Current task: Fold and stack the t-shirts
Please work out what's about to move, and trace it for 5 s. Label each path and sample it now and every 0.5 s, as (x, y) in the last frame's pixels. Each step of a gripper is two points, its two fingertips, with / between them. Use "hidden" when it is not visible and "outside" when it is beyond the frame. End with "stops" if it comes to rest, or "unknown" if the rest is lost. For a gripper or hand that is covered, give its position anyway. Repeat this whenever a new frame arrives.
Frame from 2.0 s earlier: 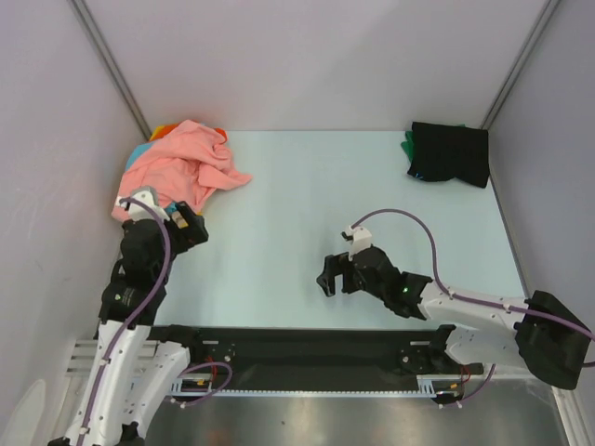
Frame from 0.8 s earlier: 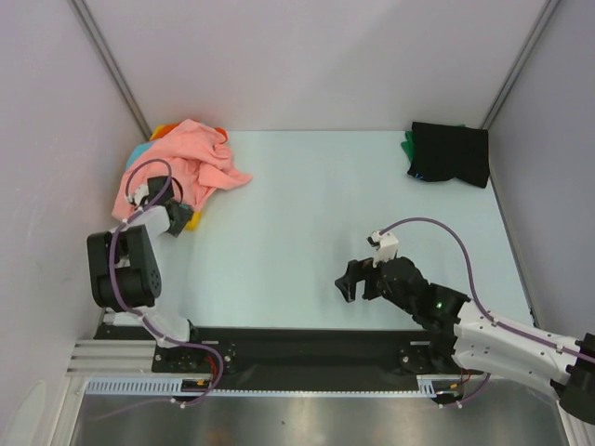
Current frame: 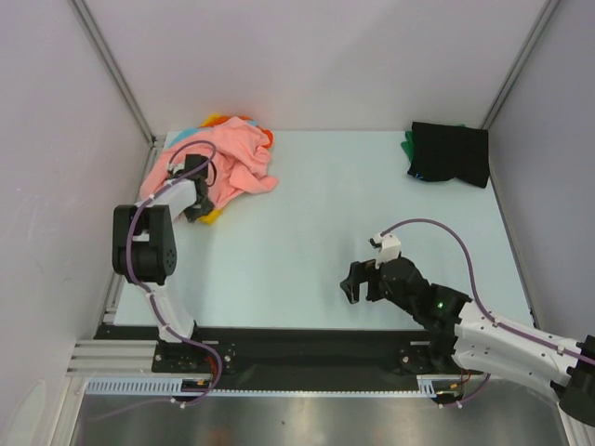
pink t-shirt: (214, 164) (272, 174) (303, 206) (299, 208) (308, 192) (485, 159) (510, 189) (422, 160) (442, 167) (419, 168) (430, 179)
yellow bin of clothes: (212, 166) (275, 173) (314, 201) (318, 203) (319, 202) (316, 202) (367, 224) (452, 262) (482, 266) (482, 265) (488, 263)
robot's left gripper: (197, 219)/(203, 216) (232, 217)/(243, 216) (251, 228)/(259, 229) (251, 232)/(259, 232) (241, 235)/(259, 234) (257, 229)/(258, 229) (296, 237)/(300, 238) (368, 244)/(371, 247) (425, 195)/(450, 215) (376, 191)/(376, 192) (416, 256)/(416, 256)
robot's right gripper: (342, 284)/(369, 275) (342, 282)/(370, 274) (335, 228)/(364, 223) (322, 229)/(341, 226) (329, 168)/(329, 168) (539, 78)/(539, 78) (541, 63)/(541, 63) (451, 77)/(451, 77) (467, 94)/(467, 94) (464, 87)/(464, 87) (457, 99)/(457, 99)

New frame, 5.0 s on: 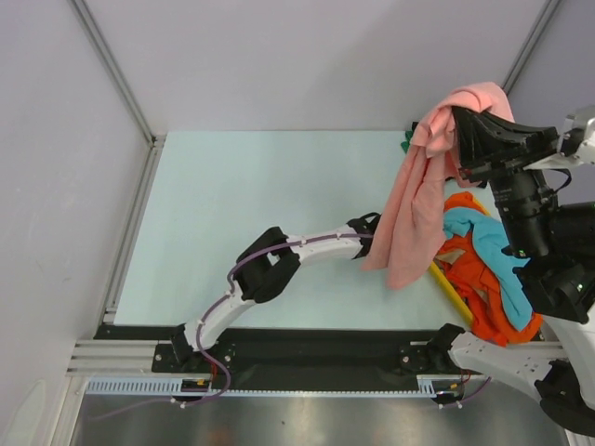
pink t-shirt: (431, 180) (402, 185) (311, 166) (325, 216) (325, 216) (325, 215) (323, 215) (323, 216) (324, 217) (330, 218) (322, 226)
yellow bin of clothes: (488, 263) (501, 245) stops
robot's left gripper: (418, 255)/(420, 256) (382, 236)/(406, 242) (228, 195)/(255, 187) (223, 252)/(247, 244) (239, 248)/(255, 240) (250, 236)/(250, 236) (235, 229)/(235, 229) (234, 236)/(234, 236) (228, 230)/(228, 230) (173, 181)/(173, 181) (87, 160)/(87, 160)
robot's right gripper: (461, 100)/(461, 100) (438, 95)/(438, 95) (332, 105)/(332, 105) (404, 188)/(435, 194) (361, 233)/(388, 236) (364, 233)/(391, 237) (362, 253)/(382, 255) (375, 256)/(382, 256) (390, 240)/(390, 240) (468, 182)/(468, 182) (573, 117)/(573, 117)

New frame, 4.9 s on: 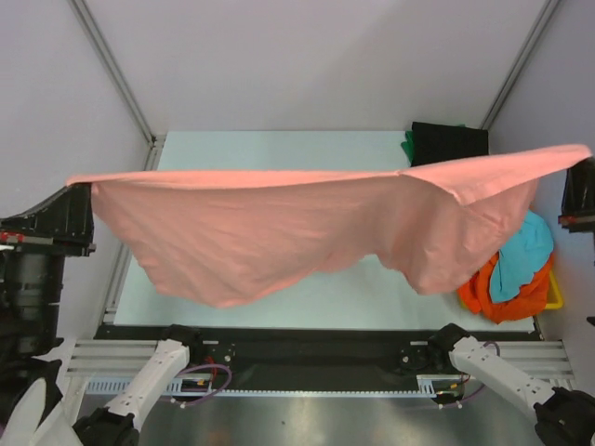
pink t-shirt: (325, 225) (305, 232) (314, 218) (314, 217) (314, 217) (314, 217) (314, 217) (313, 216) (312, 216) (310, 211) (308, 202)
robot's left gripper: (85, 171)/(85, 171) (176, 120)/(176, 120) (184, 193)/(210, 181) (182, 241)/(207, 224) (195, 285)/(213, 263) (196, 284)/(212, 264) (205, 268)/(205, 268) (195, 261)/(195, 261) (195, 259)/(195, 259) (195, 251)/(195, 251) (200, 240)/(200, 240)
robot's right gripper: (571, 145)/(571, 145) (413, 72)/(413, 72) (359, 159)/(388, 155) (362, 183)/(392, 188) (367, 230)/(395, 239) (386, 237)/(414, 251) (386, 265)/(415, 281) (379, 307)/(406, 318) (385, 314)/(385, 314) (384, 264)/(384, 264) (391, 209)/(391, 209)

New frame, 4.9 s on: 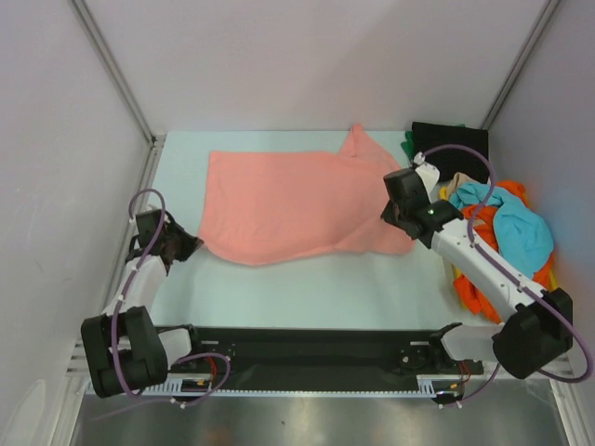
pink t-shirt: (308, 203) (310, 195) (311, 190) (312, 189) (312, 189) (312, 189) (312, 188) (311, 220) (314, 230) stops
robot's left gripper: (200, 242)/(200, 242) (194, 216)/(194, 216) (203, 205)/(203, 205) (194, 224)/(213, 203) (200, 247)/(217, 225) (203, 235)/(215, 217) (206, 215)/(206, 215) (191, 254)/(191, 254) (180, 280)/(192, 254) (166, 243)/(190, 223) (172, 243)/(198, 227)
robot's right gripper: (391, 213)/(391, 213) (392, 182)/(392, 182) (391, 169)/(391, 169) (390, 184)/(416, 195) (396, 222)/(420, 237) (405, 223)/(414, 229) (410, 215)/(410, 215) (417, 259)/(417, 259) (414, 250)/(430, 270) (370, 166)/(393, 177) (355, 138)/(374, 145)

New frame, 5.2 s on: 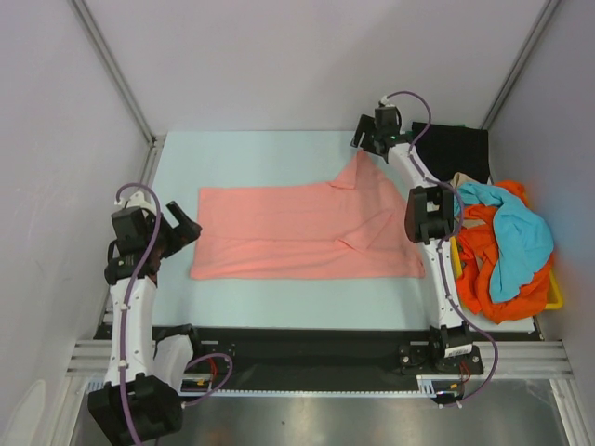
pink t-shirt: (314, 230) (314, 230) (313, 230) (311, 231) (309, 235) (308, 236) (308, 236) (309, 237) (309, 241) (310, 245) (316, 248)
robot's left gripper: (172, 243)/(198, 227) (171, 244)/(197, 227) (169, 245)/(195, 228) (172, 209)/(191, 191) (187, 199)/(204, 185) (195, 195)/(208, 187) (205, 191)/(205, 191) (199, 193)/(199, 193) (194, 204)/(194, 204) (191, 214)/(191, 214) (168, 246)/(186, 223)
robot's right gripper: (353, 143)/(372, 149) (360, 150)/(366, 152) (363, 156)/(363, 156) (342, 169)/(342, 169) (338, 200)/(338, 200) (340, 207)/(340, 207) (351, 199)/(351, 199) (385, 178)/(385, 178) (407, 191)/(407, 191) (416, 207)/(416, 207) (416, 231)/(433, 247)

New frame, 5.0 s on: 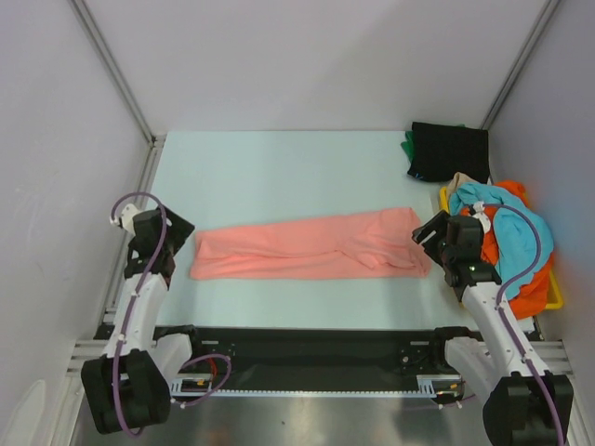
pink t-shirt: (316, 248) (316, 248) (307, 237) (300, 222) (299, 214) (301, 219) stops
robot's left gripper: (168, 245)/(185, 223) (191, 259)/(209, 239) (208, 247)/(208, 247) (220, 256)/(220, 256) (266, 291)/(268, 289) (276, 298)/(292, 292) (237, 268)/(255, 260) (250, 268)/(265, 263) (257, 289)/(267, 286) (262, 285)/(267, 283) (260, 293)/(267, 292)
robot's right gripper: (416, 231)/(433, 247) (393, 246)/(409, 260) (388, 235)/(388, 235) (355, 168)/(355, 168) (328, 153)/(328, 153) (302, 141)/(324, 143) (340, 149)/(363, 157) (322, 274)/(332, 277) (304, 279)/(305, 279) (301, 255)/(329, 257) (318, 286)/(335, 288)

